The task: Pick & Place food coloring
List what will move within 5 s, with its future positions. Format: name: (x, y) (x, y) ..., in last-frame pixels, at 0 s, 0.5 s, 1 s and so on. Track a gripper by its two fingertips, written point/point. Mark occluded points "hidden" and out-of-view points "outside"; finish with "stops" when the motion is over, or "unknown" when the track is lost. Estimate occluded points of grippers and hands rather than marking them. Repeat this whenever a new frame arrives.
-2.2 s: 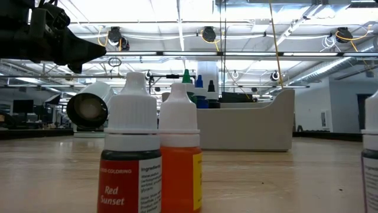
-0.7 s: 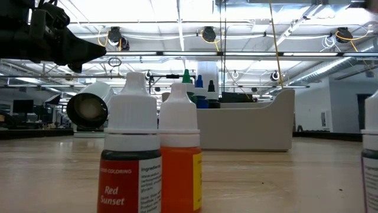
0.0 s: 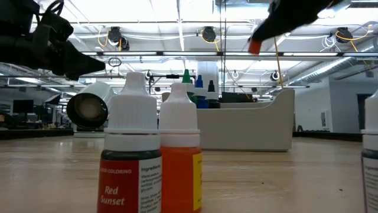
red-orange food coloring bottle: (256, 41) (246, 79) (258, 84) (262, 91) (261, 99) (257, 98) (246, 93) hidden hidden hidden hidden
robot's left gripper: (107, 66)/(106, 65) (109, 56)/(109, 55) (109, 45)/(109, 45) (108, 41)/(108, 41) (108, 37)/(108, 37) stops
robot's right gripper: (253, 40)/(252, 40) (244, 73)/(243, 73) (256, 75)/(254, 75) (256, 88)/(255, 88) (256, 98)/(255, 97) (254, 98)/(253, 97) (236, 78)/(235, 78) (218, 100)/(218, 99) (221, 109)/(221, 108) (222, 115)/(222, 114) (223, 117)/(223, 115)

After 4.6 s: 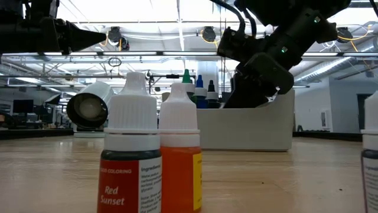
robot's left gripper: (108, 36)/(108, 36) (108, 35)/(108, 35) (108, 35)/(107, 35) (106, 30)/(106, 30) (107, 33)/(107, 33) (107, 33)/(107, 33) (109, 32)/(109, 31) outside outside outside (370, 64)/outside
robot's right gripper: (222, 116)/(222, 114) (223, 117)/(222, 115) (240, 47)/(236, 48) (273, 41)/(273, 41) (290, 37)/(290, 37) (291, 50)/(291, 50) (292, 54)/(292, 54) (291, 51)/(291, 51) (292, 56)/(292, 56) (292, 62)/(292, 62) (292, 63)/(292, 63)

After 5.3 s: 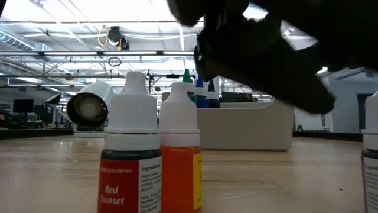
purple food coloring bottle: (371, 155) (367, 153) (367, 153) (367, 153) (371, 147) hidden hidden (102, 5) (113, 23) (169, 20) (244, 36)
robot's left gripper: (344, 110)/outside (355, 122)/outside outside outside outside outside outside outside (112, 26)/(111, 21) (169, 24)/(170, 20) (257, 33)/(260, 30)

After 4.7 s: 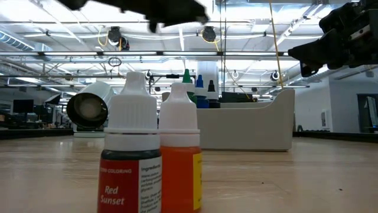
purple food coloring bottle: (200, 14) (263, 49) (262, 74) (263, 75) (273, 62) (268, 70) (266, 95) hidden hidden hidden hidden
robot's left gripper: (206, 14)/(208, 11) (272, 52)/(276, 49) (268, 77)/(272, 75) (266, 84)/(270, 82) (277, 65)/(282, 62) (274, 72)/(278, 70) (275, 98)/(277, 99) (278, 107)/(280, 109) (274, 111)/(276, 112) (272, 113)/(274, 114) (272, 114)/(275, 115)

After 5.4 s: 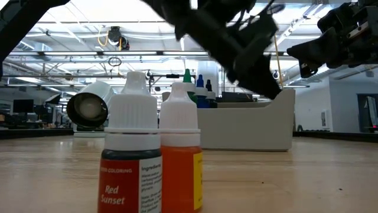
robot's left gripper: (281, 97)/(287, 97) (241, 5)/outside (231, 18)/outside (220, 42)/(216, 5) (222, 60)/(227, 4) (233, 71)/(247, 9) (195, 83)/(161, 34) (166, 108)/(115, 91) (178, 106)/(117, 92) (178, 106)/(112, 93) (163, 8)/outside

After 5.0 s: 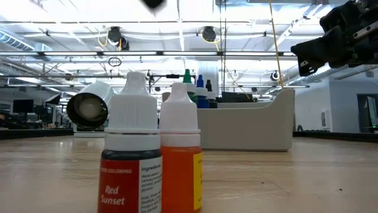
orange bottle with yellow label: (179, 153) (179, 153) (179, 153) (179, 153) (179, 153) (179, 153) (179, 153) (179, 153) (179, 153) (190, 120) (204, 79)
Red Sunset food coloring bottle: (132, 149) (132, 149) (132, 149) (132, 149) (132, 149) (132, 149) (132, 149) (132, 149) (132, 149) (126, 149) (119, 149)
robot's left gripper: (163, 8)/outside outside (103, 33)/(103, 33) (100, 52)/(99, 50) (98, 51)/(97, 49) (98, 50)/(97, 48) (99, 46)/(98, 44) stops
robot's right gripper: (295, 58)/(295, 58) (318, 22)/(318, 22) (268, 4)/(268, 4) (187, 71)/(180, 74) (215, 69)/(196, 81) (216, 72)/(203, 77) (198, 148)/(186, 136) (196, 152)/(186, 140) (195, 152)/(186, 141) (186, 184)/(180, 173) (198, 151)/(193, 146)

